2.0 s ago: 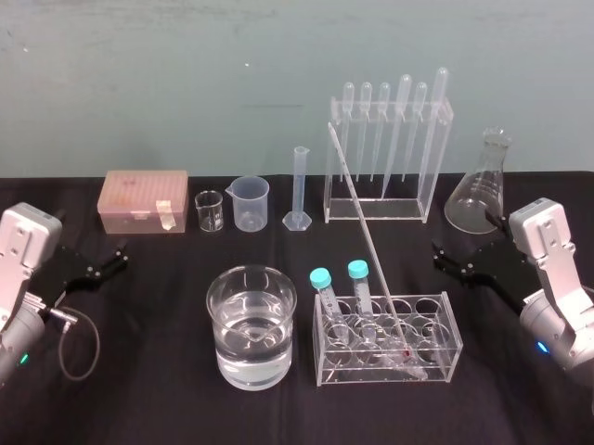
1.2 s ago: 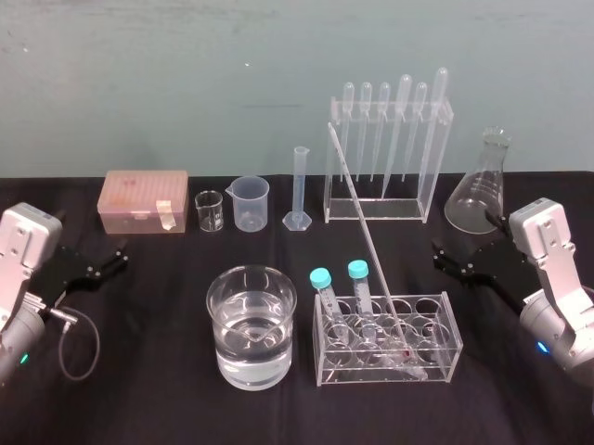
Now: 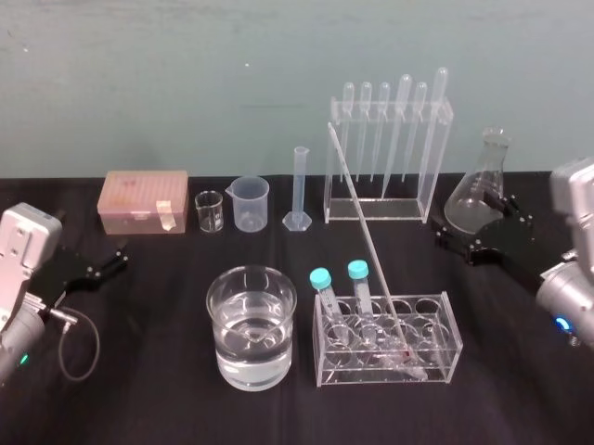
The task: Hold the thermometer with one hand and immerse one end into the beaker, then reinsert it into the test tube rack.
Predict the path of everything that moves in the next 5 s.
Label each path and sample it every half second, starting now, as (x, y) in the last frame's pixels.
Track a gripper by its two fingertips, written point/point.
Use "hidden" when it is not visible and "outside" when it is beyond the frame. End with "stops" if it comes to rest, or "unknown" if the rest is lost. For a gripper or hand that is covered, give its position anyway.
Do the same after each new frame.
glass thermometer with red bulb: (368, 240) (368, 240) (368, 240) (368, 240) (368, 240) (368, 240) (368, 241) (371, 224) (384, 191) (399, 154) (397, 126)
robot's right gripper: (426, 217)/(475, 194) (389, 180)/(428, 162) (323, 190)/(361, 164) (304, 192)/(343, 166) (305, 192)/(343, 167) (312, 187)/(334, 172) (325, 181)/(329, 178) (330, 171)/(333, 169) (366, 150)/(369, 148) (381, 143)/(384, 140) (394, 28)/(397, 26)

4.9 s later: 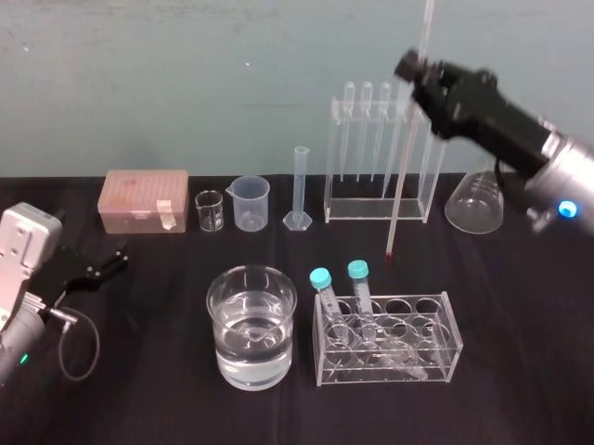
glass thermometer with red bulb: (411, 125) (339, 132) (266, 139) (225, 163) (230, 212) (235, 239) (235, 240) (236, 242) (238, 243) (242, 244) (243, 245)
robot's right gripper: (391, 60)/(394, 57) outside (219, 3)/(220, 0) (179, 109)/(180, 105) (189, 169)/(191, 165) (192, 191)/(193, 187) (196, 189)/(197, 186) (192, 189)/(193, 186) (196, 192)/(197, 188) (201, 192)/(202, 188) (202, 193)/(204, 189)

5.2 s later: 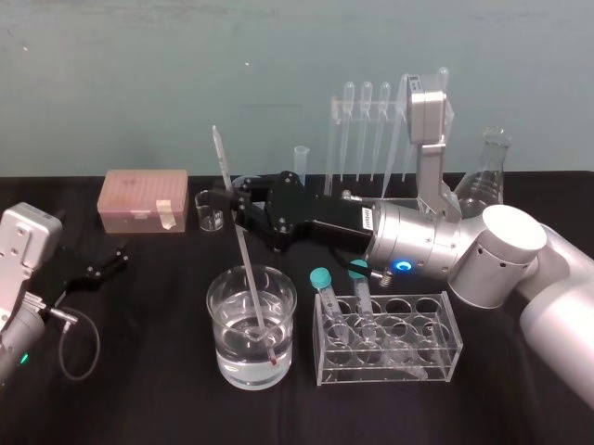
glass thermometer with red bulb: (243, 246) (241, 248) (239, 249) (239, 249) (239, 250) (239, 220) (253, 132) (294, 83) (344, 118) (393, 153) (397, 179)
robot's right gripper: (202, 195)/(203, 191) (199, 198)/(201, 195) (198, 201)/(199, 197) (197, 201)/(199, 197) (196, 203)/(197, 199) (196, 194)/(197, 190) (206, 44)/(207, 40) outside (366, 37)/(368, 35) (384, 90)/(386, 87) (366, 124)/(368, 122)

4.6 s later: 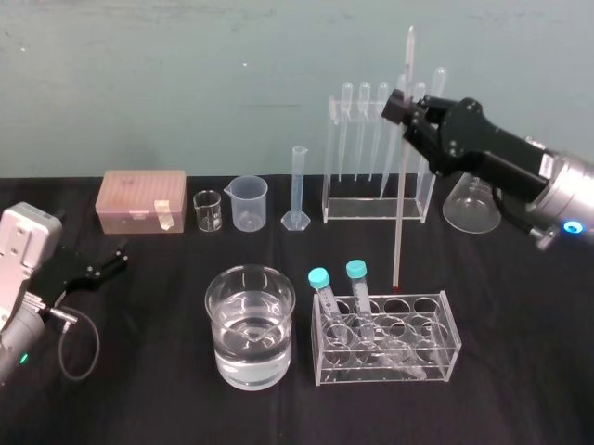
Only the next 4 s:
glass thermometer with red bulb: (403, 159) (395, 183) (397, 204) (392, 220) (388, 230) (385, 237) (381, 236) (367, 244) (367, 244)
robot's right gripper: (378, 101)/(380, 98) (366, 129)/(368, 126) (373, 141)/(375, 139) (368, 162)/(370, 159) (358, 175)/(360, 172) (357, 178)/(359, 175) (347, 182)/(360, 165) (341, 190)/(366, 158) (400, 186)/(445, 164)

